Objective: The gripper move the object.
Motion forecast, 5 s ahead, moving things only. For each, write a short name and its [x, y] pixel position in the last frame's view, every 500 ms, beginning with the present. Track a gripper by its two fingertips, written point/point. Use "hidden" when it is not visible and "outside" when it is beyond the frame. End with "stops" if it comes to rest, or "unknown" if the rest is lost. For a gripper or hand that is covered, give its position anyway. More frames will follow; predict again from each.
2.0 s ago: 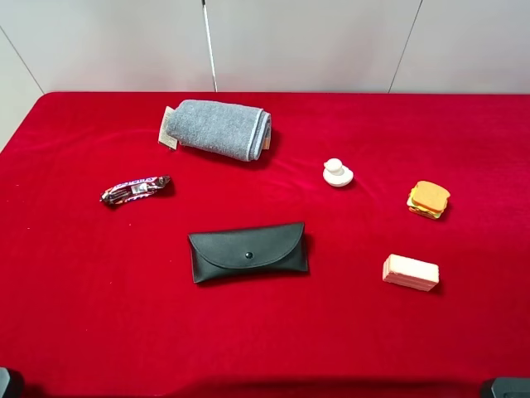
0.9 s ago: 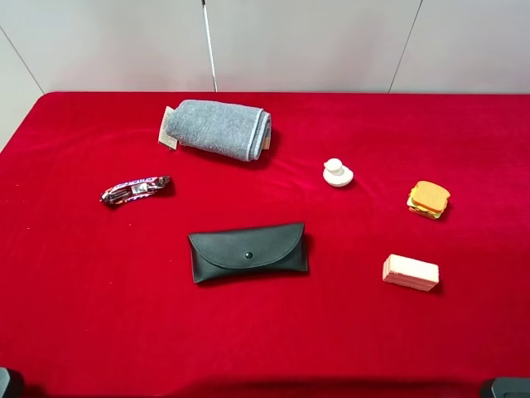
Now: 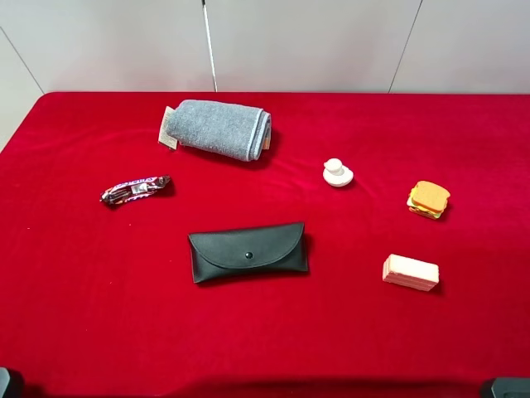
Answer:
black robot gripper: outside outside outside outside outside [516, 141]/[528, 119] [484, 145]/[500, 110] [460, 158]/[471, 122] [443, 173]/[452, 137] [435, 184]/[443, 149] [427, 199]/[436, 163]

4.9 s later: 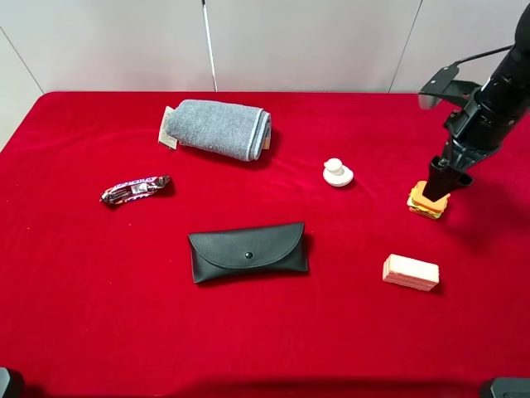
toy sandwich: [428, 200] [428, 200] [428, 200] [428, 200] [428, 200] [429, 199] [429, 200] [430, 200] [440, 190] [437, 172] [377, 142]
black robot gripper: [428, 198]/[436, 162] [422, 204]/[431, 169] [419, 209]/[429, 174] [417, 214]/[428, 179] [416, 218]/[428, 184] [418, 216]/[429, 189] [420, 214]/[430, 193] [420, 214]/[431, 193] [430, 204]/[441, 182] [428, 187]/[437, 165] [370, 160]/[378, 136]

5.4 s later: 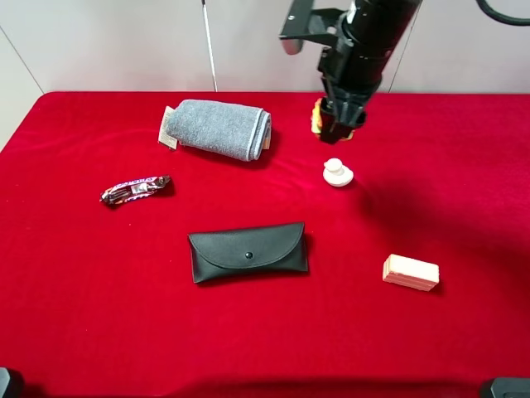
toy sandwich: [334, 120] [269, 118] [243, 142] [223, 166] [222, 185] [220, 185] stops
black robot gripper: [328, 141]/[335, 116] [265, 139]/[271, 114] [239, 162]/[244, 138] [219, 185]/[223, 162] [217, 202]/[222, 180] [214, 203]/[220, 180] [214, 207]/[221, 178] [214, 211]/[222, 176] [213, 212]/[223, 175] [209, 198]/[225, 162] [210, 180]/[231, 143]

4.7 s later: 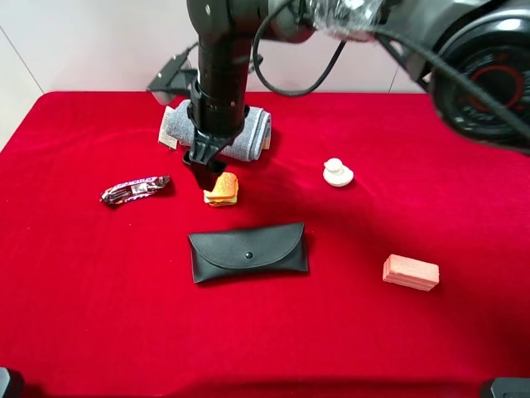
black robot gripper: [208, 190]/[226, 154] [212, 178]/[234, 139] [240, 187]/[261, 142] [306, 235]/[324, 175] [375, 298]/[400, 222] [427, 344]/[457, 256] [442, 349]/[474, 260] [463, 336]/[496, 241] [515, 309]/[525, 219] outside outside

